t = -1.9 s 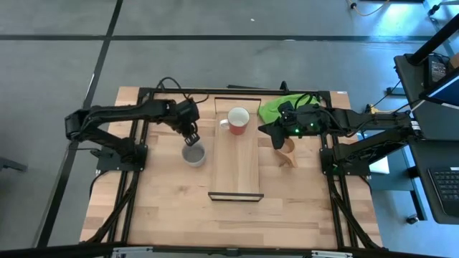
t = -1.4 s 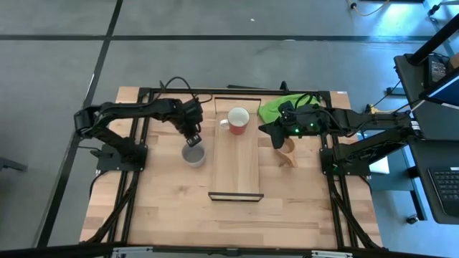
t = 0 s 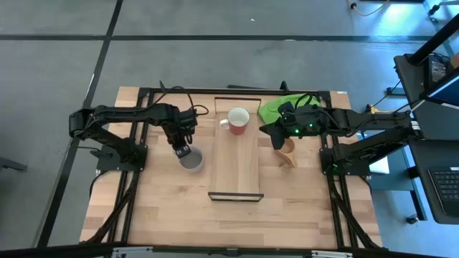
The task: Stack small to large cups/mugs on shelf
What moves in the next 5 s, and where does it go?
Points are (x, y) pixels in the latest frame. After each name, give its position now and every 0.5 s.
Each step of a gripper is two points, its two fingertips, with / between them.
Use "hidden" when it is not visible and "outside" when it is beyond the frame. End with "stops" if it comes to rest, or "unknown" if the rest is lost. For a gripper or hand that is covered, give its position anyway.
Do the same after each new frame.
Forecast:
gray mug: (191, 159) (189, 159) (189, 159) (189, 159) (189, 159) (189, 159) (189, 159) (189, 160) (189, 160) (191, 159) (202, 153)
robot's left gripper: (182, 150)/(182, 150) (176, 152)/(176, 152) (177, 145)/(177, 145) (181, 141)/(183, 145) (177, 144)/(180, 147) (178, 150)/(182, 153) (179, 152)/(183, 155) (178, 154)/(181, 157) (180, 154)/(182, 156) (183, 153)/(183, 153) (190, 145)/(190, 145)

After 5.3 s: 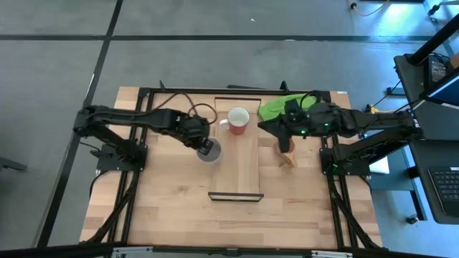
gray mug: (208, 150) (233, 147) (237, 147) stops
robot's left gripper: (200, 144)/(200, 144) (225, 140)/(225, 140) (230, 139)/(230, 139) (228, 141)/(228, 141) (229, 142)/(229, 142) (227, 143)/(228, 143) (227, 142)/(228, 143) (227, 143)/(228, 143) (235, 135)/(236, 137) (230, 130)/(231, 132) (227, 133)/(227, 134)
robot's right gripper: (259, 125)/(259, 125) (283, 114)/(283, 114) (293, 111)/(293, 111) (293, 112)/(293, 112) (293, 111)/(293, 111) (293, 111)/(293, 111) (293, 111)/(293, 111) (293, 111)/(293, 111) (291, 124)/(291, 124) (306, 139)/(306, 139) (298, 157)/(298, 157)

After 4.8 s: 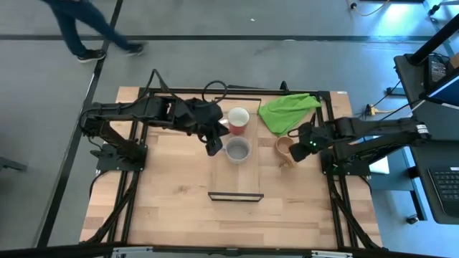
wooden cup with handle: (286, 150) (286, 150) (285, 150) (284, 150) (283, 150) (283, 150) (283, 150) (293, 167) (298, 176) stops
robot's right gripper: (297, 152)/(297, 152) (297, 161)/(297, 161) (285, 163)/(285, 163) (277, 149)/(277, 149) (280, 139)/(280, 139) (270, 142)/(270, 142) (272, 140)/(272, 140) (282, 146)/(282, 146) (283, 152)/(283, 152) (290, 159)/(290, 158) (302, 165)/(304, 156)

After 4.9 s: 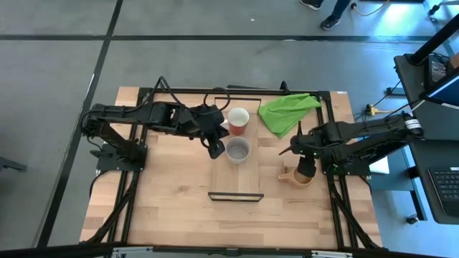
wooden cup with handle: (298, 176) (298, 176) (298, 176) (298, 176) (297, 175) (295, 174) (290, 173) (280, 171) (264, 171) (248, 178) (241, 181)
robot's left gripper: (228, 132)/(229, 134) (228, 133)/(228, 134) (227, 130)/(228, 132) (227, 128)/(228, 130) (227, 128)/(228, 130) (227, 127)/(228, 129) (227, 127)/(228, 129) (227, 127)/(228, 129) (219, 133)/(220, 135) (208, 139)/(208, 141) (202, 142)/(202, 144)
robot's right gripper: (302, 163)/(304, 156) (304, 166)/(307, 158) (301, 167)/(304, 158) (302, 167)/(304, 159) (301, 169)/(302, 163) (301, 167)/(301, 167) (300, 164)/(300, 164) (287, 161)/(287, 160) (271, 161)/(271, 161) (255, 170)/(255, 169) (244, 173)/(244, 172)

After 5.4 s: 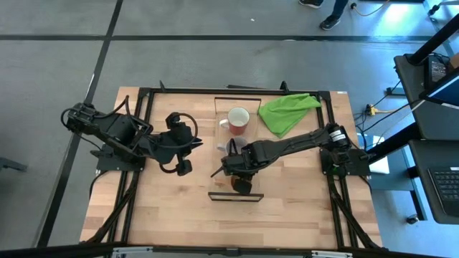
robot's left gripper: (202, 141)/(202, 144) (202, 142)/(202, 144) (202, 141)/(202, 143) (202, 140)/(202, 142) (201, 140)/(201, 142) (201, 138)/(201, 140) (201, 138)/(201, 140) (201, 134)/(202, 136) (199, 142)/(200, 144) (195, 144)/(195, 146) (198, 155)/(198, 157)
robot's right gripper: (243, 174)/(243, 173) (236, 175)/(236, 173) (244, 173)/(245, 172) (248, 175)/(248, 174) (249, 176)/(250, 175) (246, 175)/(248, 171) (235, 169)/(237, 163) (230, 163)/(231, 156) (256, 161)/(258, 156) (263, 169)/(265, 165) (263, 183)/(265, 179)

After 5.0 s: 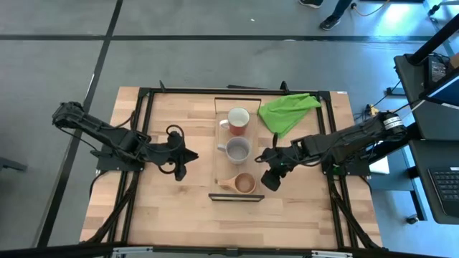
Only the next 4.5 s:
robot's right gripper: (263, 183)/(265, 179) (260, 184)/(262, 180) (257, 181)/(260, 178) (262, 182)/(264, 179) (259, 184)/(259, 183) (256, 184)/(257, 183) (254, 183)/(255, 182) stops

